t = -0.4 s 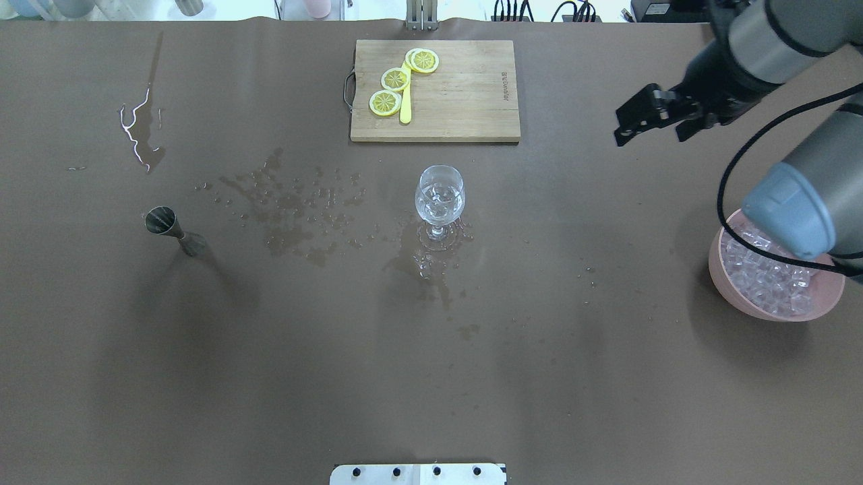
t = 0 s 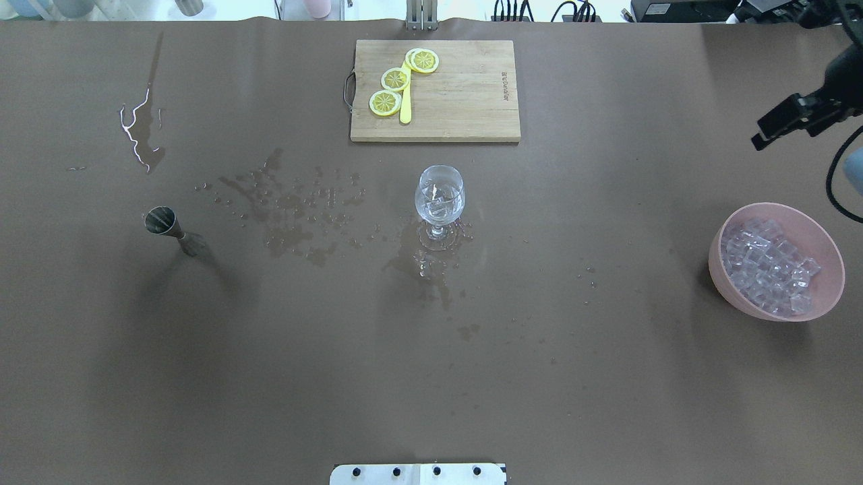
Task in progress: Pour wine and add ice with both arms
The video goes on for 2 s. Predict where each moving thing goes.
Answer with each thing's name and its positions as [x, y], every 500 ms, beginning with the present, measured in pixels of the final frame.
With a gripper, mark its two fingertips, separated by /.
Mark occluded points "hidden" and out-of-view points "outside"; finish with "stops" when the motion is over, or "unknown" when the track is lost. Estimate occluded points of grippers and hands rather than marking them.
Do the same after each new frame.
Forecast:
robot's right gripper: [753, 145]/[804, 133] outside outside outside outside

